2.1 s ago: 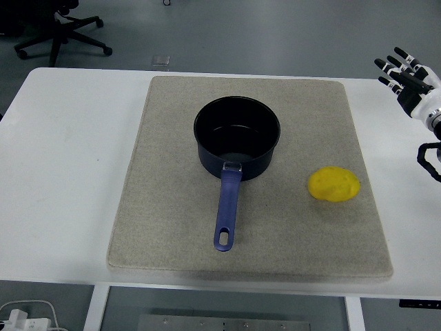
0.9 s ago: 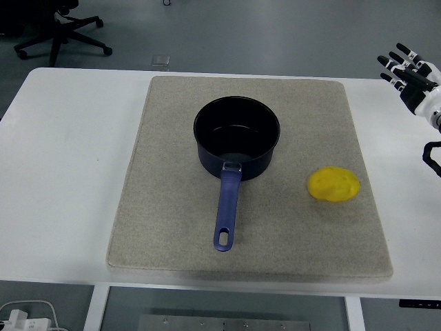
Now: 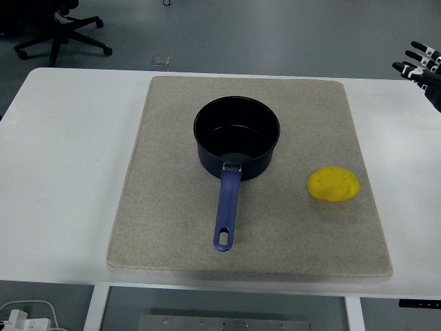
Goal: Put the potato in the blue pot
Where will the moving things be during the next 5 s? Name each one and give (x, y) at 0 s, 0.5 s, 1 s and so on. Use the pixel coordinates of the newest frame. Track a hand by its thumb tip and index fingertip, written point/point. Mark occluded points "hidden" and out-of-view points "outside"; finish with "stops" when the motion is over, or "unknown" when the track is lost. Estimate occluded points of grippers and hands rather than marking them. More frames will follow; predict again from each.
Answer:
five-fingered robot hand: (394, 65)/(413, 43) (373, 69)/(385, 33) (363, 104)/(362, 59) (366, 149)/(352, 100) (366, 188)/(340, 143) (358, 194)/(333, 150) (349, 200)/(326, 156) (346, 201)/(323, 160) (343, 200)/(322, 164) (344, 195)/(323, 163) (346, 191)/(326, 160)

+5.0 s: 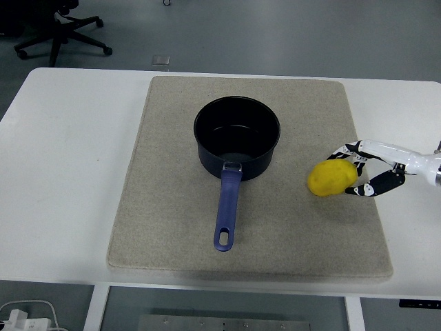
yellow potato: (332, 177) (336, 168) (350, 133) (365, 91) (335, 74) (273, 81) (241, 95) (242, 96) (245, 112) (247, 143) (247, 143)
five-fingered robot hand: (346, 190)/(326, 160) (350, 180)/(331, 151) (364, 145)/(346, 113) (379, 105)/(362, 70) (349, 88)/(332, 53) (289, 93)/(270, 59) (257, 105)/(237, 74) (258, 107)/(239, 75) (275, 91)/(261, 50) (301, 65)/(294, 8) (360, 52)/(377, 21)

